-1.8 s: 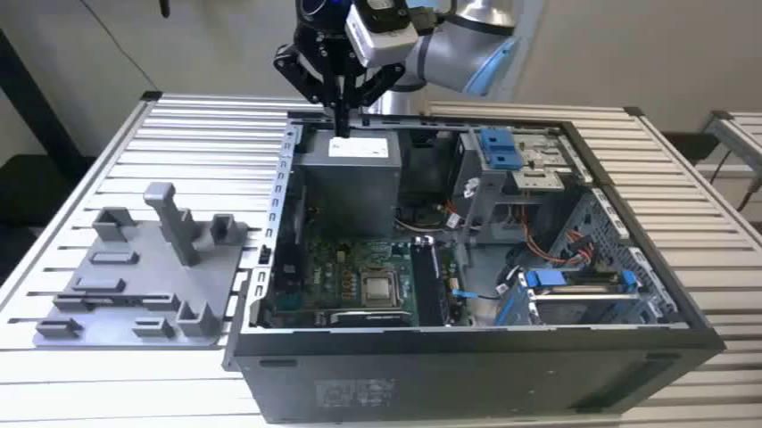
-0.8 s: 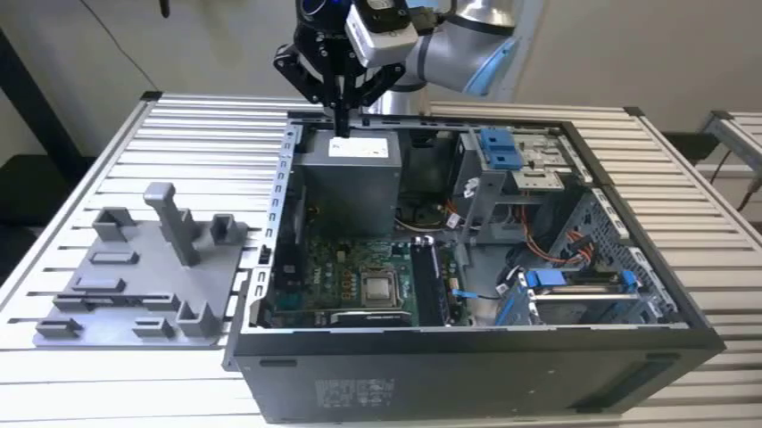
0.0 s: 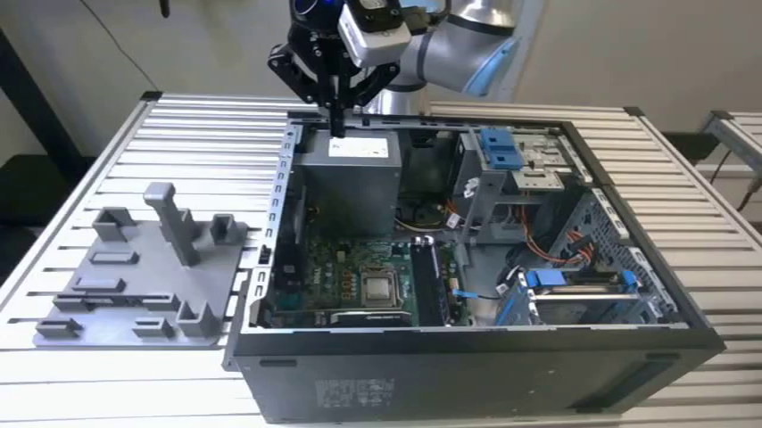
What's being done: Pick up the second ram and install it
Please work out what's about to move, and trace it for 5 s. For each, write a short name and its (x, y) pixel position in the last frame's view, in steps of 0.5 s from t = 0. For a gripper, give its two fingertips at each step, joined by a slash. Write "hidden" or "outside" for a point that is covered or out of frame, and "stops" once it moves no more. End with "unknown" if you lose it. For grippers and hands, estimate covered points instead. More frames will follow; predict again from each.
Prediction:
gripper: (337, 111)/(337, 111) (330, 111)/(329, 111) (320, 112)/(320, 112) (307, 112)/(307, 112) (294, 113)/(293, 113) (280, 113)/(279, 113) (265, 114)/(264, 114) (251, 114)/(250, 114) (235, 115)/(235, 115) (220, 115)/(220, 115) (206, 116)/(205, 116)

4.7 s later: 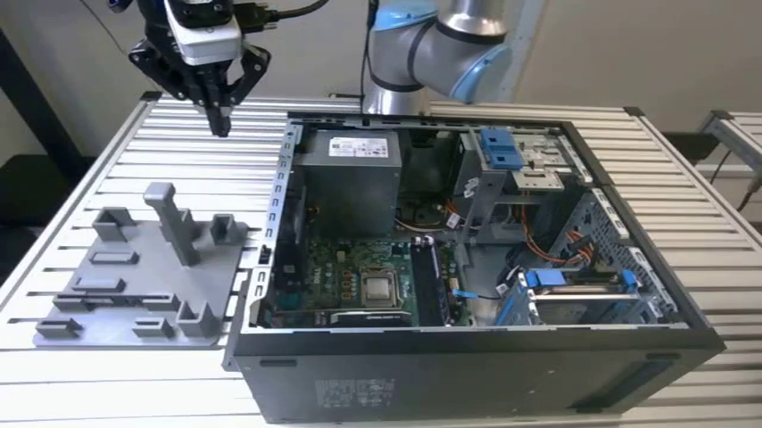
gripper: (214, 115)/(213, 115) (200, 116)/(199, 116) (184, 116)/(184, 116) (167, 117)/(167, 117) (152, 118)/(151, 117) (136, 118)/(135, 118) (120, 119)/(119, 119) (103, 119)/(103, 119) (88, 120)/(87, 120) (81, 120)/(80, 120) (80, 120)/(80, 120)

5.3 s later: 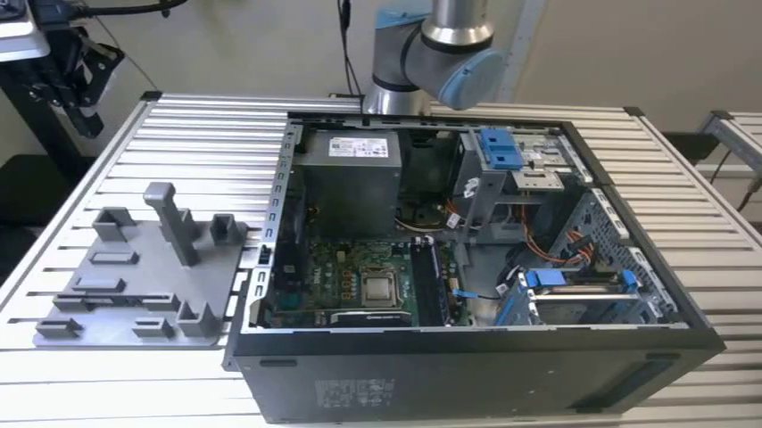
gripper: (80, 122)/(79, 122) (76, 129)/(75, 129) (71, 138)/(70, 138) (65, 147)/(65, 147) (59, 156)/(59, 156) (54, 166)/(53, 166) stops

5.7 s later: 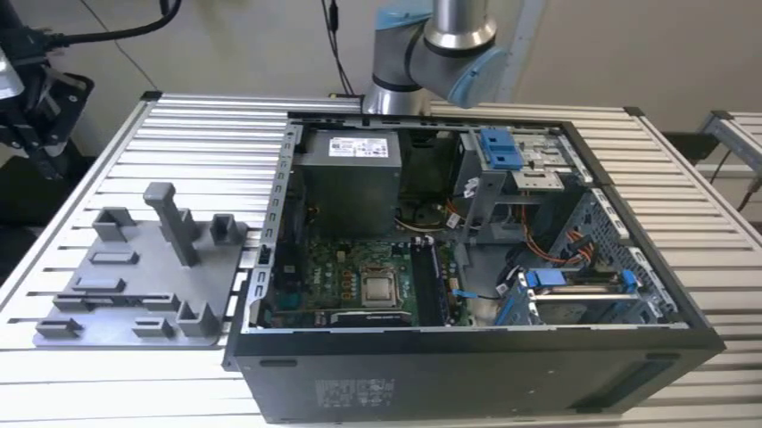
gripper: (49, 170)/(48, 170) (48, 171)/(47, 171) (47, 172)/(46, 172) (46, 173)/(45, 173) (45, 174)/(44, 175) (44, 176)/(43, 176) (42, 178)/(42, 178) (42, 179)/(41, 180) stops

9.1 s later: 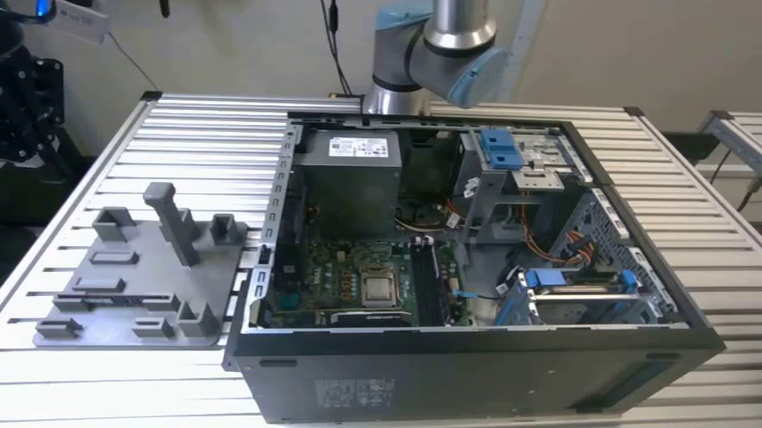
gripper: (46, 176)/(46, 176) (47, 175)/(46, 177) (53, 166)/(39, 187) (55, 160)/(34, 192) (55, 160)/(34, 192) (56, 161)/(35, 192) (57, 165)/(36, 196) (60, 171)/(40, 202) (65, 176)/(46, 207) (69, 182)/(51, 212) (72, 188)/(54, 219)

